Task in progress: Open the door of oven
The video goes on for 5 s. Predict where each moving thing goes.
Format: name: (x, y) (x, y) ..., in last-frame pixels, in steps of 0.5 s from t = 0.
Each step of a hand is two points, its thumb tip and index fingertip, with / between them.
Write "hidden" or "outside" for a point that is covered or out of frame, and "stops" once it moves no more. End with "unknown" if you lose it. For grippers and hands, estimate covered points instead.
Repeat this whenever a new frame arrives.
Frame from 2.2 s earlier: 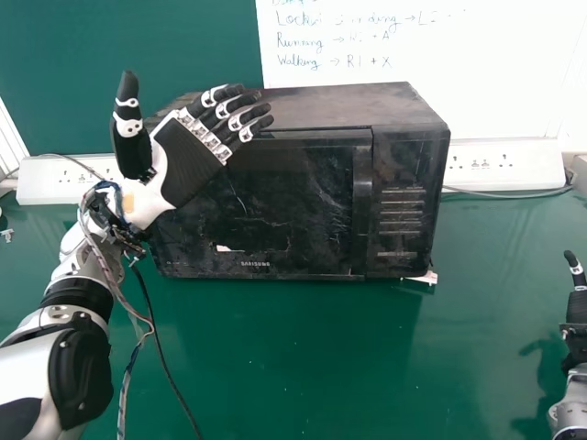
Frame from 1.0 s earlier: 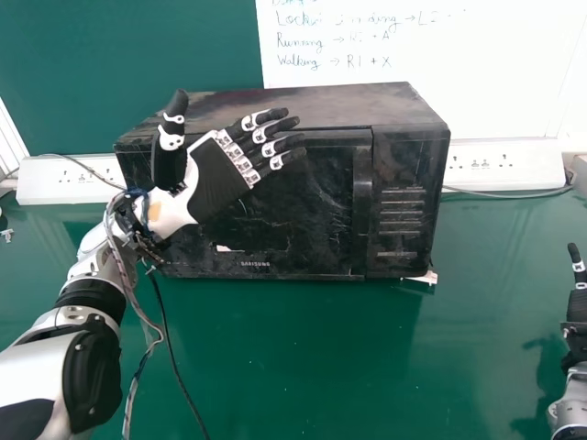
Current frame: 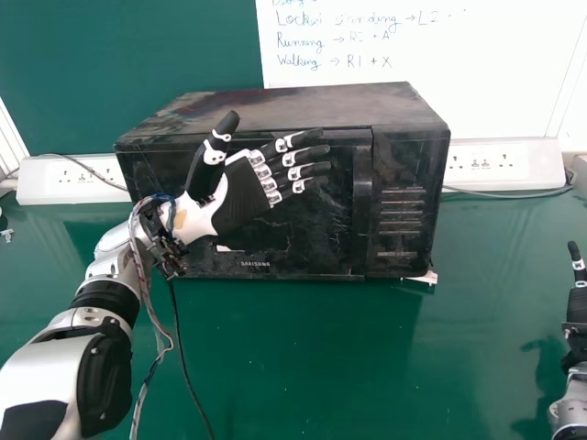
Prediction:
left robot hand: (235, 113)/(322, 132) (259, 129)/(336, 153) (276, 141)/(342, 167) (285, 144)/(342, 169) (296, 148)/(350, 172) (299, 142)/(347, 167) (302, 139)/(343, 165) (311, 146)/(347, 173) (323, 154)/(352, 181) (334, 159)/(356, 186) (339, 162)/(360, 189)

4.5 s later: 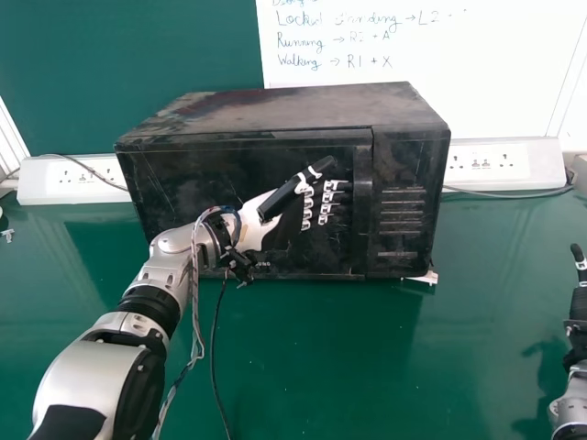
black microwave oven door: (252, 204) (253, 206) (253, 207) (253, 208) (253, 208) (253, 209) (254, 208) (254, 210) (254, 213) (254, 216) (254, 219)
left robot hand: (334, 159)/(356, 186) (339, 162)/(360, 189) (344, 165)/(364, 192) (349, 169)/(369, 195) (354, 168)/(374, 196) (359, 164)/(381, 195) (359, 159)/(384, 194) (356, 160)/(387, 195) (353, 165)/(391, 198) (349, 170)/(395, 201) (346, 176)/(394, 207)

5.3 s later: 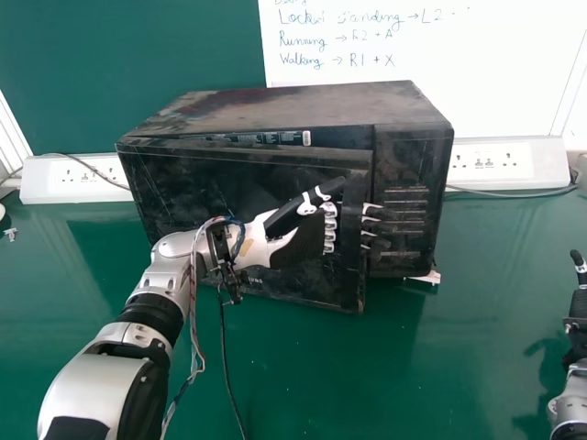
black microwave oven door: (254, 220) (252, 220) (250, 225) (248, 229) (243, 237) (237, 245) (234, 248) (232, 249) (224, 252) (216, 255) (211, 258)
left robot hand: (344, 180)/(393, 213) (345, 179)/(393, 213) (327, 187)/(386, 225) (308, 195)/(379, 237) (278, 204)/(363, 253) (250, 215)/(344, 271) (236, 225)/(334, 285) (228, 234)/(328, 295) (202, 235)/(308, 295) (176, 237)/(288, 295) (156, 240)/(272, 300)

